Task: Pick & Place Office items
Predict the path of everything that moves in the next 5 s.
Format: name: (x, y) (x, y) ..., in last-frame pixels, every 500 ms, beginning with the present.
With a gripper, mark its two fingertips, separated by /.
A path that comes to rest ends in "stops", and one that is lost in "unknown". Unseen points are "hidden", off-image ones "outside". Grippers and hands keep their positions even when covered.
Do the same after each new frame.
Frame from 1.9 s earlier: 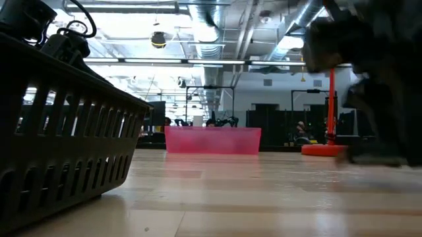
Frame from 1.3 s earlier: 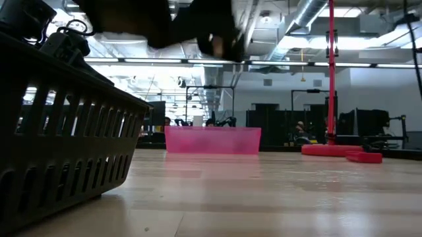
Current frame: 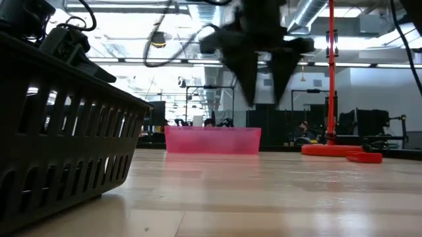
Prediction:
red stapler: (364, 157) (364, 157) (364, 157) (364, 157) (364, 157) (368, 155) (376, 153) (354, 141) (297, 105) (149, 11) (86, 34)
robot's left gripper: (118, 94)/(117, 83) (120, 93)/(119, 83) (120, 93)/(119, 82) (120, 92)/(119, 81) (120, 91)/(119, 80) (121, 89)/(120, 78) (122, 88)/(121, 76) (122, 88)/(121, 76) (122, 88)/(121, 77) (123, 85)/(122, 73) (123, 84)/(122, 71)
robot's right gripper: (253, 102)/(276, 98) (319, 97)/(349, 97) (345, 126)/(379, 128) (338, 140)/(371, 144) (357, 140)/(393, 142) (350, 150)/(385, 154) (358, 154)/(394, 157) (371, 155)/(385, 156) (311, 117)/(318, 121) outside (80, 18)/(97, 37)

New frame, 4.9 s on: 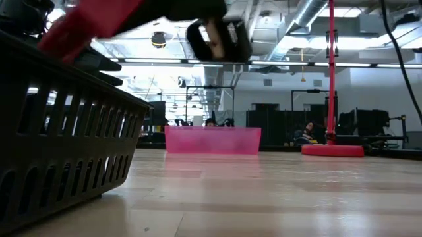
red stapler: (87, 26) (84, 63) (73, 89) (69, 115) (75, 134) stops
robot's right gripper: outside/(102, 13) (67, 66)/(84, 80) (5, 11)/(53, 55) outside/(148, 64) outside/(251, 9) (282, 38)/(278, 62) (334, 59)/(323, 74) (356, 57)/(340, 73) (358, 35)/(341, 57) stops

